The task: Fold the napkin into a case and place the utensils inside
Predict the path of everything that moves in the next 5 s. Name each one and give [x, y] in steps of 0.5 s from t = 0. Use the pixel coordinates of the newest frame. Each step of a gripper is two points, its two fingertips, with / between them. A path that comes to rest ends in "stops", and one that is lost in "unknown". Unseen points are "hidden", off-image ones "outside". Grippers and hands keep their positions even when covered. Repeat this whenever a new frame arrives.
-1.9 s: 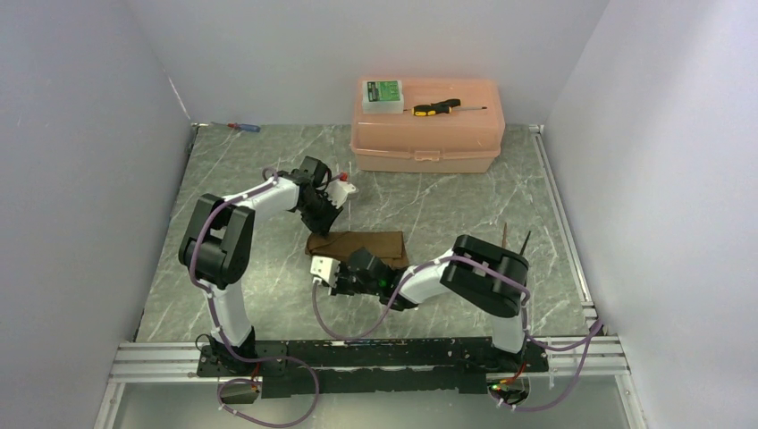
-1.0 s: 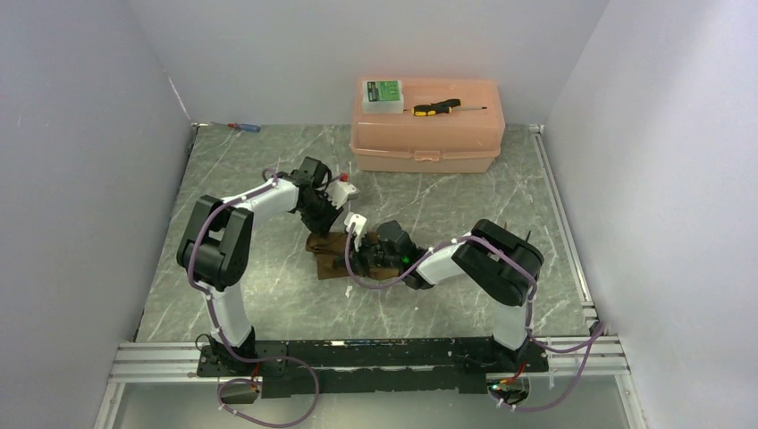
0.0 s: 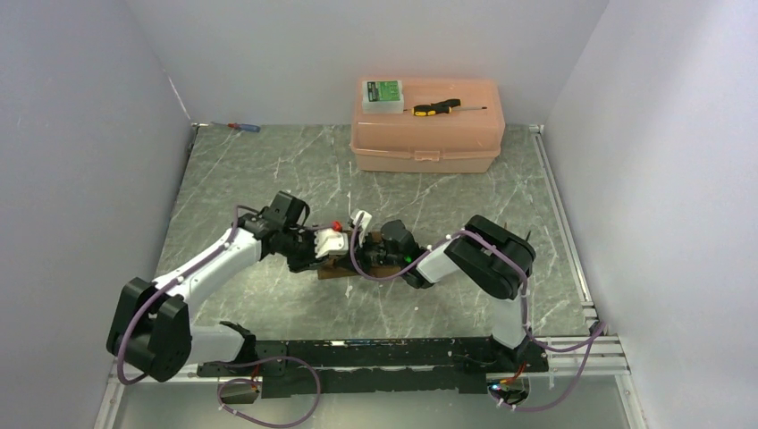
robot's left gripper: [316, 256]/[317, 267] [328, 256]/[328, 266] [331, 257]/[331, 257] [331, 253]/[331, 253] [330, 252]/[330, 252] [329, 247]/[330, 252] [321, 248]/[322, 261] [324, 280]/[322, 288] [324, 273]/[321, 284] [324, 271]/[324, 271] [322, 270]/[322, 270]
robot's right gripper: [335, 263]/[336, 261] [336, 261]/[337, 259] [339, 264]/[344, 254] [337, 259]/[341, 246] [331, 259]/[334, 251] [333, 253]/[333, 252] [337, 250]/[337, 250] [337, 248]/[337, 248] [337, 249]/[337, 248] [337, 254]/[337, 254] [338, 263]/[342, 246]

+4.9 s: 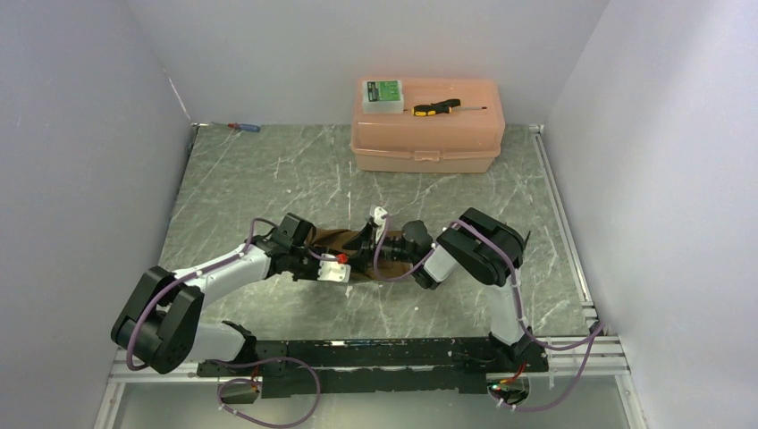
robot's left gripper: [322, 270]/[322, 270] [323, 266]/[323, 266] [326, 255]/[326, 255] [326, 257]/[326, 257] [327, 256]/[327, 256] [326, 255]/[326, 255] [325, 253]/[325, 253] [327, 250]/[327, 250] [327, 249]/[327, 249] [327, 247]/[327, 247] [322, 243]/[325, 251]
robot's right gripper: [337, 262]/[341, 247] [340, 263]/[344, 246] [341, 263]/[346, 241] [336, 261]/[341, 237] [337, 265]/[345, 239] [331, 270]/[342, 237] [326, 271]/[338, 238] [337, 269]/[353, 239] [330, 259]/[346, 232] [329, 251]/[338, 237] [330, 246]/[333, 242]

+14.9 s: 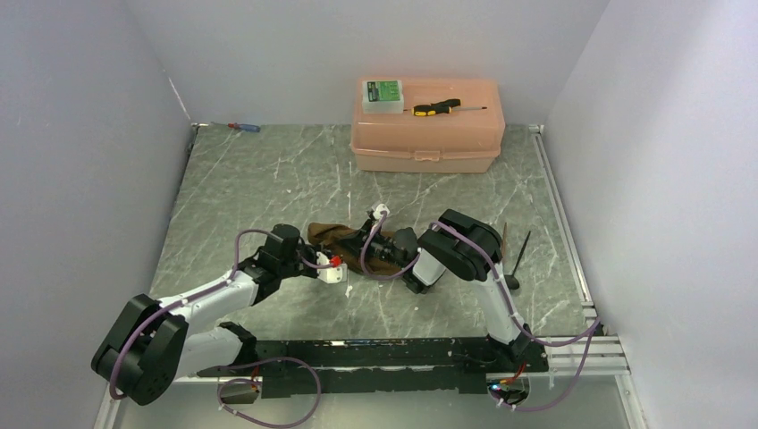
robot's left gripper: [325, 252]/[325, 252] [326, 252]/[326, 252] [326, 252]/[326, 252] [325, 251]/[325, 251] [325, 249]/[325, 249] [321, 238]/[324, 252] [312, 213]/[319, 227] [326, 221]/[331, 235] [329, 229]/[329, 229] [330, 230]/[330, 230] [330, 238]/[330, 238]
robot's right gripper: [336, 240]/[336, 240] [331, 251]/[331, 251] [329, 258]/[330, 255] [327, 264]/[331, 252] [325, 259]/[328, 252] [329, 251]/[330, 251] [333, 255]/[333, 255] [334, 254]/[334, 254] [334, 253]/[335, 252] [338, 248]/[338, 248] [338, 243]/[338, 242]

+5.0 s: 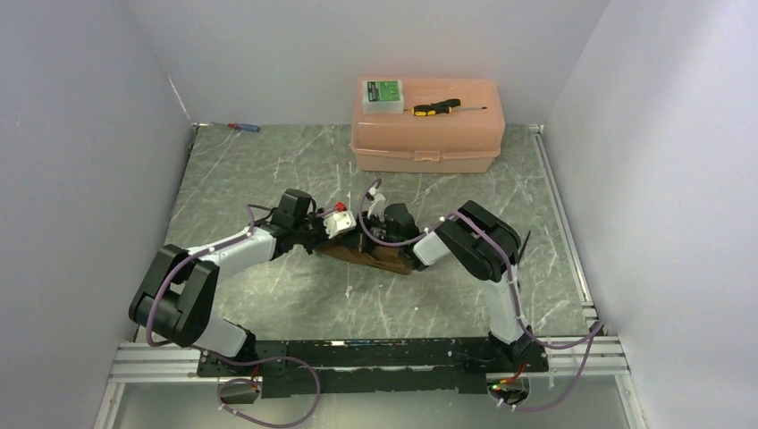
robot's left gripper: [330, 237]/[330, 237] [330, 239]/[330, 239] [328, 234]/[328, 234] [327, 229]/[327, 229] [328, 234]/[328, 234] [330, 236]/[330, 236] [327, 235]/[327, 235] [326, 224]/[327, 227] [324, 214]/[332, 234] [322, 213]/[329, 232] [322, 221]/[326, 233]

